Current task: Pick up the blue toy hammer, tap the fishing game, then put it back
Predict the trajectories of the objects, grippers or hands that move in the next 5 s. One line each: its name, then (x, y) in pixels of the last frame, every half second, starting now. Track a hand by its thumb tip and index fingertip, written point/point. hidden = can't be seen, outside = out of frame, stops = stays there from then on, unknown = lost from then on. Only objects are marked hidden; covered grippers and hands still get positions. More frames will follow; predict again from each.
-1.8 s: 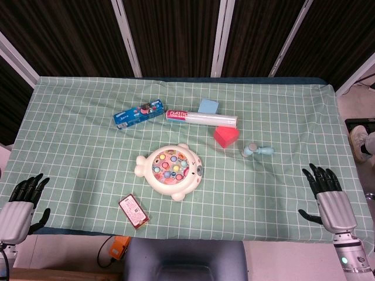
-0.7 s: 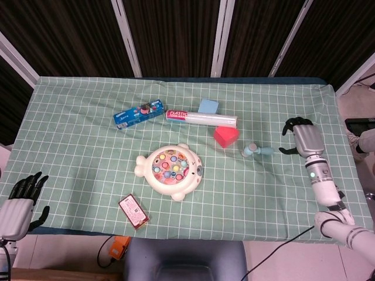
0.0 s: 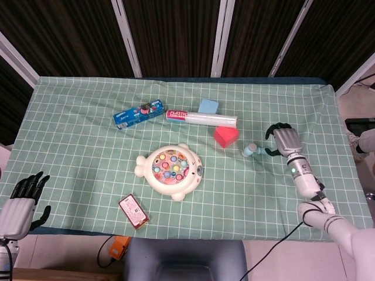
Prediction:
blue toy hammer: (257, 150) (257, 150) (257, 150) (257, 150) (257, 150) (257, 150) (257, 151) (257, 152) (257, 152) (257, 152) (243, 154)
right robot hand: (265, 149)/(267, 138) (260, 152)/(261, 143) (257, 153)/(257, 145) (255, 153)/(255, 145) (253, 153)/(254, 145) (253, 153)/(254, 145) (253, 153)/(255, 146) (253, 155)/(254, 146) (253, 155)/(255, 147) (253, 154)/(256, 147) (237, 156)/(240, 148)

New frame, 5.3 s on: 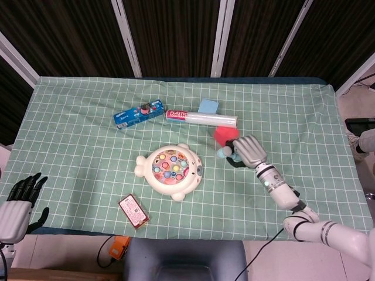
blue toy hammer: (234, 155) (192, 163) (174, 171) (176, 171) (178, 171) (181, 167) (183, 166) (190, 161) (196, 162) (221, 162) (256, 166)
right robot hand: (227, 157)/(230, 149) (190, 165)/(187, 155) (172, 174)/(167, 163) (174, 175)/(169, 164) (176, 174)/(172, 163) (179, 170)/(175, 159) (181, 169)/(177, 159) (188, 165)/(184, 154) (193, 165)/(190, 154) (216, 164)/(215, 153) (249, 168)/(250, 157)

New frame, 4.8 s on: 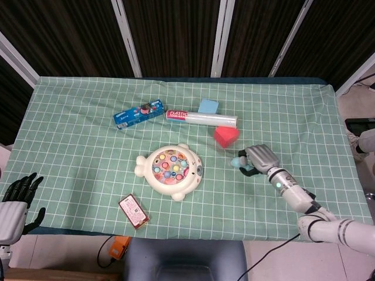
blue toy hammer: (246, 165) (270, 168) (274, 169) (273, 169) (273, 169) (274, 167) (275, 163) (277, 160) (277, 159) (277, 161) (278, 162)
left robot hand: (43, 208)/(43, 177) (49, 206)/(50, 176) (51, 207)/(51, 177) stops
right robot hand: (240, 168)/(240, 156) (264, 169)/(266, 158) (271, 171)/(270, 161) (272, 172)/(270, 163) (272, 173)/(270, 163) (274, 172)/(271, 162) (272, 167)/(273, 157) (277, 166)/(277, 153) (277, 166)/(276, 153) (277, 168)/(276, 154) (279, 167)/(277, 151)

